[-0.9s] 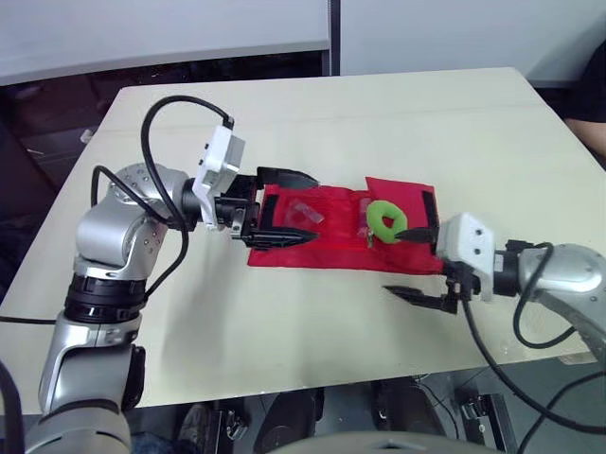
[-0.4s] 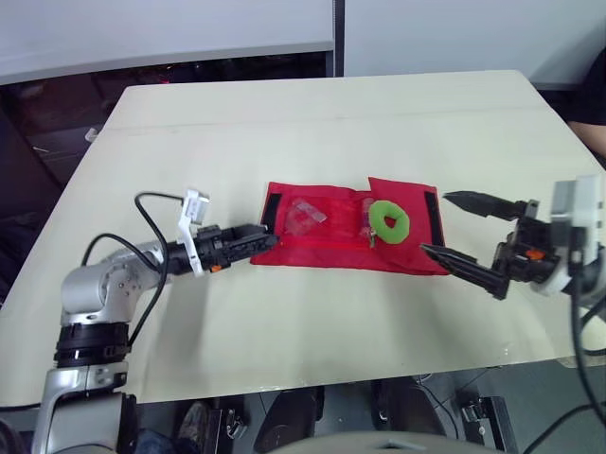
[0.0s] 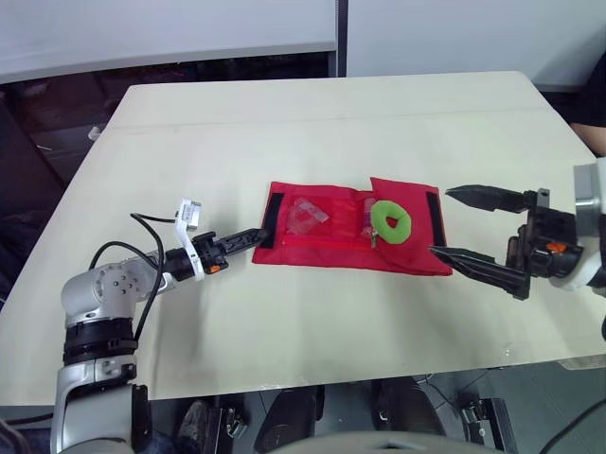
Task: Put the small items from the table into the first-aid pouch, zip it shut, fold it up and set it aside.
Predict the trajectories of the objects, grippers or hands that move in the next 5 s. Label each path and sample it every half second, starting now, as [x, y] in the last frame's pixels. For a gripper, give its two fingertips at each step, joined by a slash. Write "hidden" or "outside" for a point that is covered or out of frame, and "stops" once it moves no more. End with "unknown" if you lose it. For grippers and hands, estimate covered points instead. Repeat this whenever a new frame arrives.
red first-aid pouch: [353, 228] [359, 229] [345, 231] [331, 234] [325, 227] [320, 218] [365, 214] [376, 218] [378, 224] [381, 226] [384, 224]
green fabric ring: [390, 222] [397, 223] [383, 227] [370, 231] [357, 235] [344, 238] hidden hidden hidden hidden hidden
left gripper: [264, 236]/[268, 233] [276, 231]/[281, 227] [263, 240]/[268, 237] [250, 250]/[255, 248] [261, 239]/[265, 237] [277, 223]/[282, 221] [377, 229]/[382, 228] [387, 231]/[392, 230] [394, 236]/[399, 236] [398, 234]/[403, 236] [406, 225]/[413, 234]
right gripper: [445, 192]/[428, 249] [430, 192]/[412, 247] [410, 197]/[398, 230] [389, 201]/[383, 213] [374, 215]/[371, 221] [359, 230]/[358, 236] [360, 229]/[359, 235] [391, 211]/[389, 216] [485, 235]/[479, 245] [506, 219]/[480, 256] [505, 223]/[481, 258]

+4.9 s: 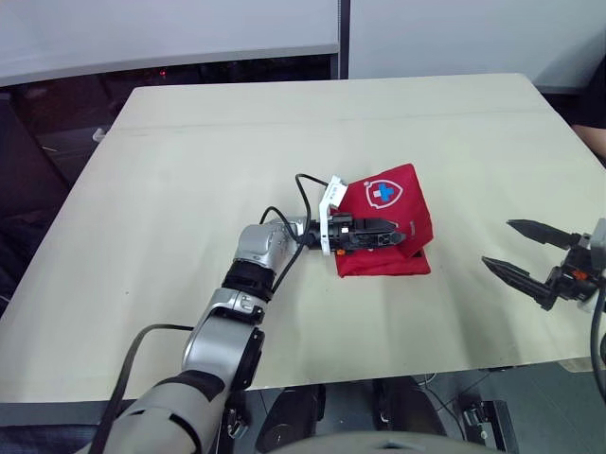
red first-aid pouch: [383, 224] [388, 224] [387, 227] [386, 228] [385, 228] [382, 227] [377, 226] [374, 227] [374, 226] [411, 206] [503, 158]
left gripper: [399, 226]/[406, 236] [437, 220]/[440, 223] [429, 251]/[432, 255] [437, 264]/[440, 268] [438, 232]/[441, 235] [418, 197]/[420, 200] [384, 172]/[387, 175] [343, 164]/[345, 176] [308, 185]/[309, 221] [286, 183]/[291, 232] [285, 147]/[298, 193]
right gripper: [506, 222]/[481, 257] [505, 226]/[480, 262] [507, 230]/[481, 266] [510, 232]/[483, 267] [514, 228]/[487, 263] [519, 227]/[492, 261] [519, 223]/[491, 256] [488, 221]/[465, 244] [431, 229]/[420, 235] [431, 213]/[425, 210] [516, 160]/[508, 162]

